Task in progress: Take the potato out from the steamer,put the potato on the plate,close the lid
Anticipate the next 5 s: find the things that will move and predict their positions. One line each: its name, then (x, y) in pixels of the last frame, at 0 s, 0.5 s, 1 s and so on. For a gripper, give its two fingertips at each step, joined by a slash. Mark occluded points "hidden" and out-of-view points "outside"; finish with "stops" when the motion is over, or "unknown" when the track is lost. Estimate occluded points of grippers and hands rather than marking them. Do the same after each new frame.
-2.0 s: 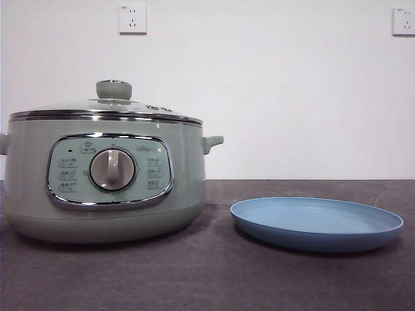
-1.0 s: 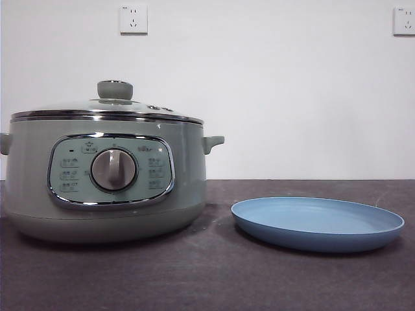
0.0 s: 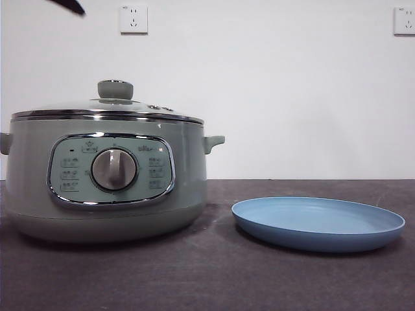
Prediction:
glass lid with knob: (107, 106) (107, 106) (106, 106) (105, 106) (97, 75) (46, 10) hidden hidden hidden hidden hidden
left gripper: (84, 14)/(128, 0) (95, 88)/(142, 73) (100, 92)/(135, 88) (101, 94)/(132, 94) (94, 55)/(124, 58) outside outside outside outside outside outside
right gripper: outside outside outside outside outside outside (113, 38)/(167, 62) (85, 130)/(142, 147) (109, 142)/(142, 146) outside (305, 5)/(344, 1)

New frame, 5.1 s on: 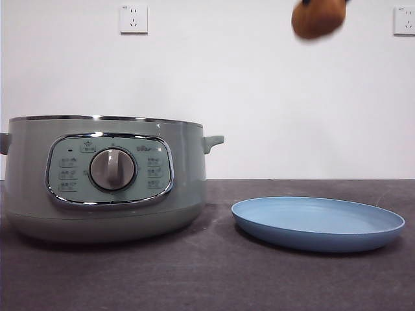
glass lid with knob: hidden hidden hidden hidden hidden (125, 4) (131, 24) (120, 58) (110, 103) (107, 104) (105, 105)
orange-brown potato: (318, 16) (322, 162) (316, 207) stops
left gripper: outside outside outside outside outside outside outside (114, 37)/(146, 38) (106, 89)/(138, 89) (103, 91)/(136, 91) (99, 93)/(133, 92)
right gripper: (305, 5)/(344, 1) (307, 155)/(344, 147) (302, 201)/(338, 195) (294, 196)/(347, 199) (319, 43)/(380, 64) outside outside outside outside outside outside

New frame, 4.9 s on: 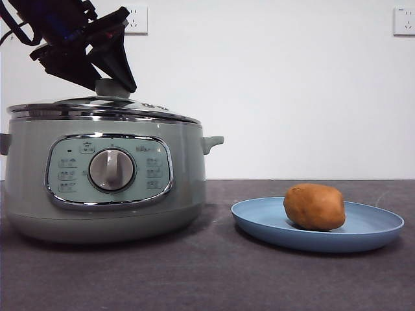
left gripper: (102, 91)/(134, 91) (86, 100)/(133, 92) outside outside outside outside outside outside outside outside outside

